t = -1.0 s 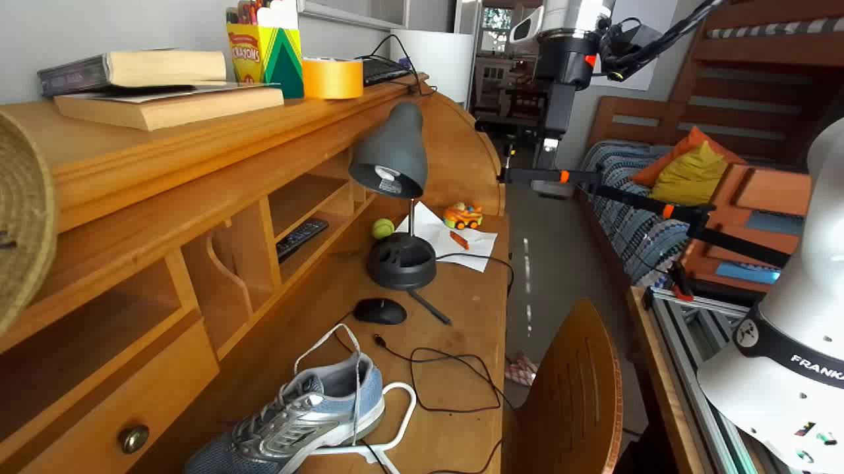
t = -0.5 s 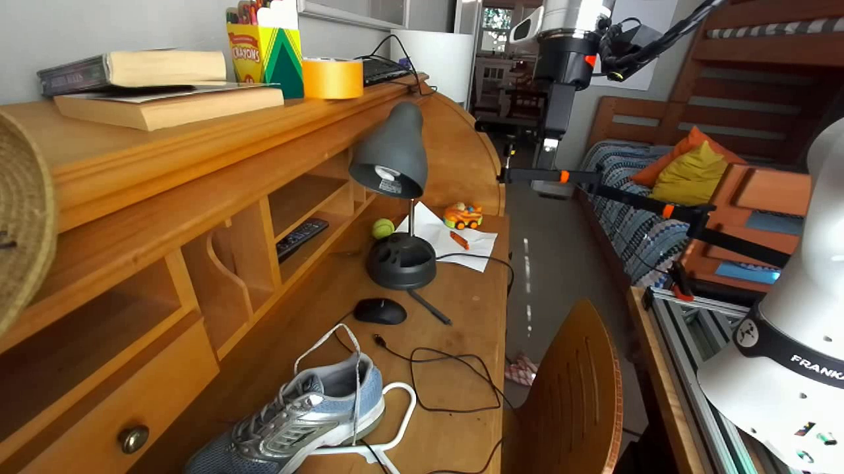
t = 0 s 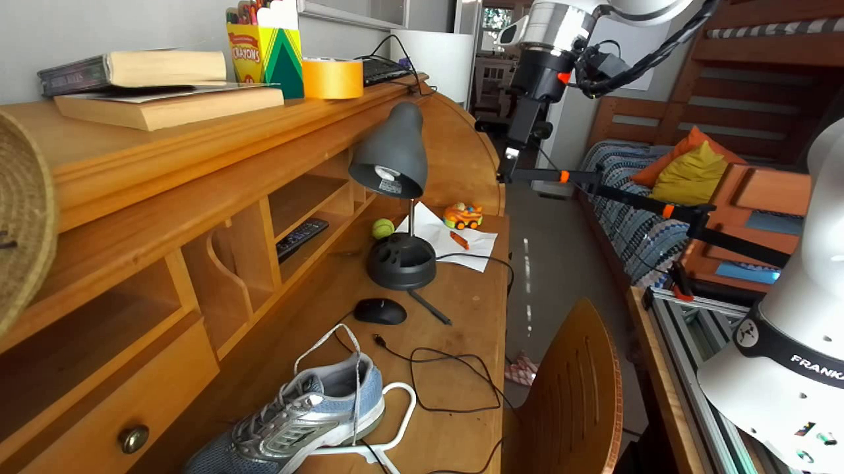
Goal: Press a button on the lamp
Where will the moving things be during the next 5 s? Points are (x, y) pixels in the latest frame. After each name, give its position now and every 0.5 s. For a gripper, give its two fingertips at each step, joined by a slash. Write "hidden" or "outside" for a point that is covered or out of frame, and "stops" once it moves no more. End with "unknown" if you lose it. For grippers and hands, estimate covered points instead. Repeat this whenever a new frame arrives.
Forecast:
black robot gripper: (502, 178)/(502, 172) (463, 191)/(467, 184) (442, 195)/(449, 190) (440, 192)/(446, 194) (433, 200)/(436, 200) (420, 213)/(423, 213) (416, 229)/(419, 229) (413, 236)/(416, 236) (407, 235)/(409, 235) (399, 234)/(402, 234) (394, 236)/(397, 236)

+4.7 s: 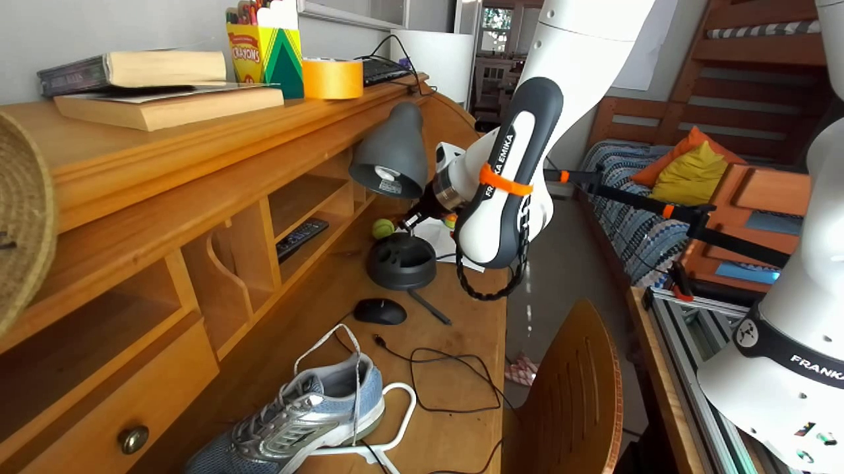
black robot gripper: (396, 234)/(398, 234) (393, 237)/(396, 237) (394, 243)/(397, 243) (394, 243)/(397, 243) (394, 242)/(397, 242) (394, 242)/(397, 242) (412, 237)/(417, 240) (430, 231)/(438, 238) (451, 248)/(457, 248) (472, 267)/(476, 257) (500, 248)/(514, 237)

